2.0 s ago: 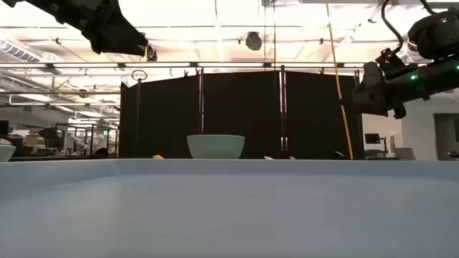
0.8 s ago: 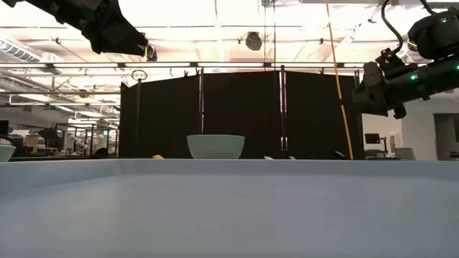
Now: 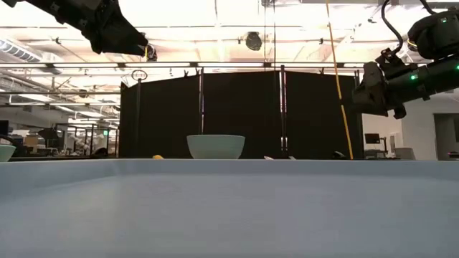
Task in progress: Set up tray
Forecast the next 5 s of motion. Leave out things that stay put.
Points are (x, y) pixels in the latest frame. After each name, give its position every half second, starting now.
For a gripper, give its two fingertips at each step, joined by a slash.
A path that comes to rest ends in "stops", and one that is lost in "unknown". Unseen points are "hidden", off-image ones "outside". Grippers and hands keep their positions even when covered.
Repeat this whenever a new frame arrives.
robot's left gripper: (145, 53)/(149, 44) (145, 53)/(149, 44) (146, 52)/(149, 44) (152, 37)/(156, 27) (153, 35)/(156, 25) (153, 34)/(157, 24) (156, 41)/(160, 33) (162, 47)/(167, 41) (162, 45)/(168, 38) (162, 45)/(168, 39) (162, 50)/(167, 44)
robot's right gripper: (342, 112)/(350, 118) (342, 112)/(350, 118) (342, 112)/(350, 118) (334, 82)/(338, 98) (341, 85)/(339, 102) (335, 65)/(334, 84) (337, 20)/(330, 44) (349, 40)/(347, 63) (432, 54)/(435, 78) outside outside

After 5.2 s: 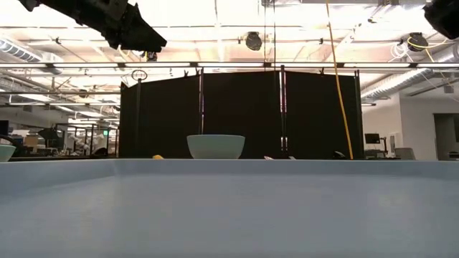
pink ribbed cup: hidden hidden hidden hidden hidden hidden (456, 74) (381, 39) (291, 43) (236, 54) (208, 71)
robot's right gripper: outside outside outside outside outside outside outside outside (295, 8)/(295, 8) (244, 25)/(244, 25) (215, 45)/(215, 46)

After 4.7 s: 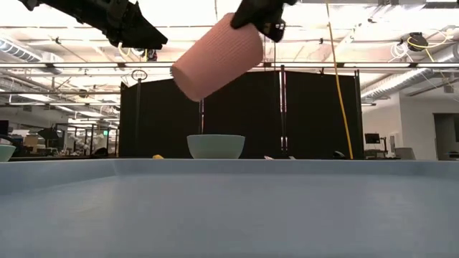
pink ribbed cup: (218, 57) (201, 80) (208, 99) (251, 110) (295, 122) (355, 115) (394, 119) (407, 129) (410, 132) (415, 130) (417, 130)
robot's left gripper: (163, 47)/(168, 42) (163, 47)/(168, 43) (161, 50)/(165, 47) (161, 51)/(165, 47) (158, 57)/(162, 53) stops
robot's right gripper: (232, 33)/(232, 33) (209, 55)/(209, 55) (209, 73)/(209, 73) (272, 88)/(272, 88) (310, 95)/(310, 95) (371, 87)/(371, 87) (414, 90)/(414, 90) (421, 104)/(421, 104) (425, 104)/(424, 104) (426, 104)/(420, 105) (425, 104)/(412, 107)

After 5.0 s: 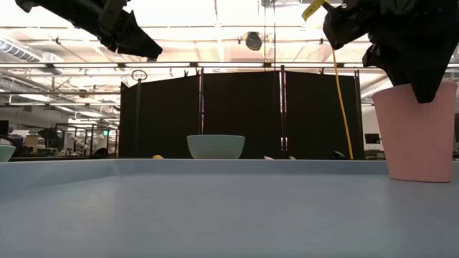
robot's left gripper: (159, 56)/(163, 52) (159, 56)/(163, 52) (159, 55)/(163, 51) (159, 56)/(163, 52) (159, 56)/(163, 52) (158, 57)/(162, 54) (159, 59)/(161, 54) (159, 55)/(160, 47) (156, 53)/(155, 42) (148, 62)/(144, 43) (83, 93)/(62, 68)
robot's right gripper: (425, 104)/(412, 107) (407, 74)/(398, 83) (311, 11)/(309, 30) (249, 35)/(250, 50) (222, 94)/(227, 99) (203, 79)/(208, 89) (193, 51)/(194, 68) (165, 47)/(167, 70) (152, 35)/(154, 64) (229, 18)/(225, 40) (286, 19)/(276, 41)

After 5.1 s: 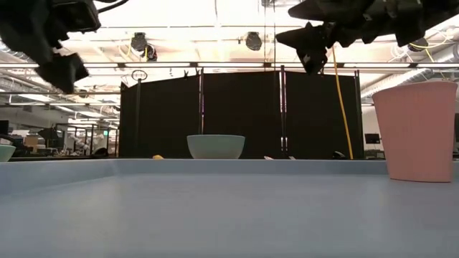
pink ribbed cup: (417, 130) (417, 130) (417, 130) (418, 130) (428, 132) stops
teal plate: (4, 153) (4, 153) (4, 153) (5, 154) (16, 154) (5, 153) (4, 57) (82, 39) (149, 33) (199, 47) (248, 62)
light blue tray: (240, 204) (240, 204) (241, 204) (242, 204) (260, 204) stops
robot's left gripper: (70, 95)/(45, 69) (17, 142)/outside (11, 163)/outside outside outside outside outside (108, 65)/(108, 64) (146, 95)/(146, 94) (170, 118)/(170, 117) (194, 132)/(194, 131)
robot's right gripper: (286, 16)/(276, 39) (286, 8)/(276, 32) (286, 6)/(275, 30) (286, 6)/(275, 30) (286, 6)/(275, 30) (285, 6)/(275, 30) (285, 7)/(275, 30) (285, 6)/(275, 29) outside/(272, 11) outside outside

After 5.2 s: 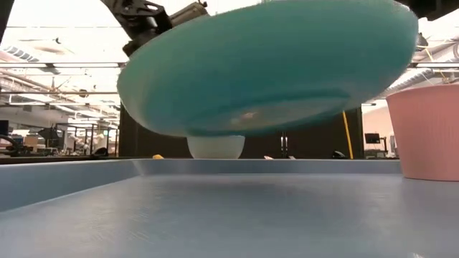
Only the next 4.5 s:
teal plate: (268, 67) (313, 104) (327, 108) (334, 110) (339, 102) (343, 126) (351, 142) (351, 158) (350, 168) (350, 168)
robot's left gripper: (208, 135)/(209, 135) (231, 150)/(231, 149) (241, 149)/(241, 149) (245, 148)/(245, 148) (247, 147)/(247, 147) (257, 157)/(257, 157) (265, 167)/(265, 167) (269, 168)/(272, 166) (270, 166)/(281, 154) (254, 124)/(264, 115)

